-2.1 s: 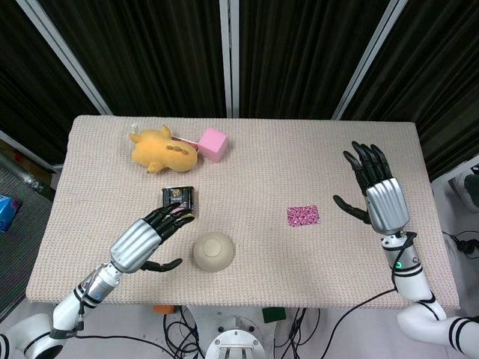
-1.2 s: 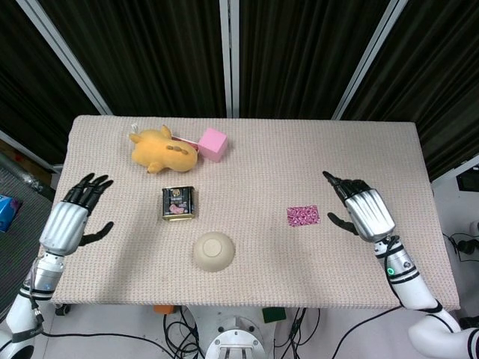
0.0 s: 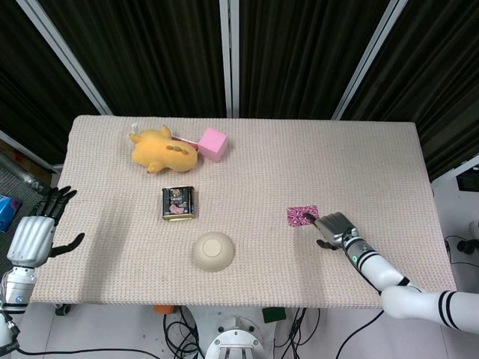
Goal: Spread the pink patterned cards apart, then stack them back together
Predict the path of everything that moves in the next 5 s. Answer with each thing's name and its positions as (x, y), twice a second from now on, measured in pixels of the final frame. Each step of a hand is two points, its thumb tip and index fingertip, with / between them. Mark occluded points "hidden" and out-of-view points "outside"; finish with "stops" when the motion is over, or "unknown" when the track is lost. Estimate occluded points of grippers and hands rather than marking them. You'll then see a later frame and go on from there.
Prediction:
pink patterned card: (303, 215) (304, 217) (312, 227) (320, 235) (324, 239) stops
pink patterned card: hidden (303, 216) (303, 216) (303, 216) (303, 216) (303, 216) (308, 214) (314, 212) (335, 211) (344, 213) (344, 213)
left robot hand: (83, 234)/(76, 191) (85, 234)/(78, 191) (90, 236)/(84, 193) (93, 238)/(87, 195) (92, 238)/(86, 195) (91, 237)/(85, 195) stops
right robot hand: (317, 242)/(306, 215) (320, 244)/(308, 217) (329, 254)/(315, 227) (336, 263)/(323, 237) (334, 257)/(322, 230) (321, 244)/(309, 217) (320, 241)/(308, 214) (326, 240)/(314, 212) (344, 239)/(335, 212) (348, 236)/(341, 208) (330, 230)/(320, 187)

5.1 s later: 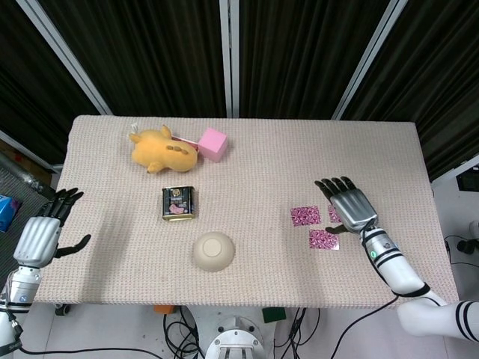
pink patterned card: (305, 216) (305, 216) (305, 216) (305, 216) (305, 216) (305, 216) (306, 216) (311, 219) (321, 234) (323, 238) (323, 238)
right robot hand: (326, 229)/(316, 182) (305, 227)/(296, 191) (308, 227)/(299, 195) (308, 227)/(300, 199) (308, 227)/(300, 202) (307, 227)/(302, 204) (307, 226)/(303, 205) (311, 228)/(309, 210) (322, 243)/(320, 224) (325, 250)/(322, 228) (326, 249)/(322, 223)

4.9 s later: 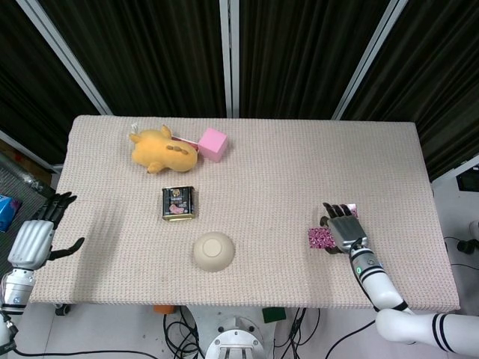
pink patterned card: (344, 213) (344, 213) (344, 213) (344, 213) (344, 213) (344, 214) (339, 222) (329, 235) (323, 237) stops
right robot hand: (326, 249)/(322, 224) (336, 241)/(334, 215) (350, 228)/(349, 202) (346, 225)/(345, 200) (343, 224)/(341, 200) (342, 224)/(342, 203) (337, 232)/(337, 212) (329, 245)/(328, 224) (323, 247)/(321, 227) (325, 249)/(322, 224) (328, 251)/(325, 226)

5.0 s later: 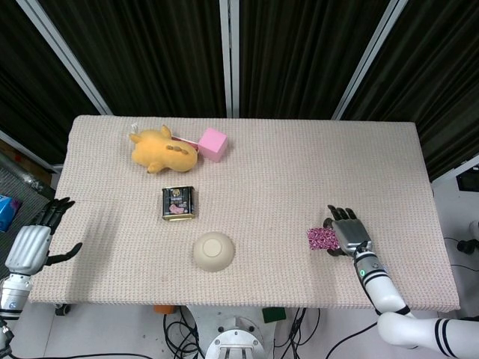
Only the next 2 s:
right robot hand: (328, 251)/(325, 226) (328, 252)/(326, 227) (329, 252)/(327, 229) (329, 253)/(325, 222) (341, 247)/(338, 202)

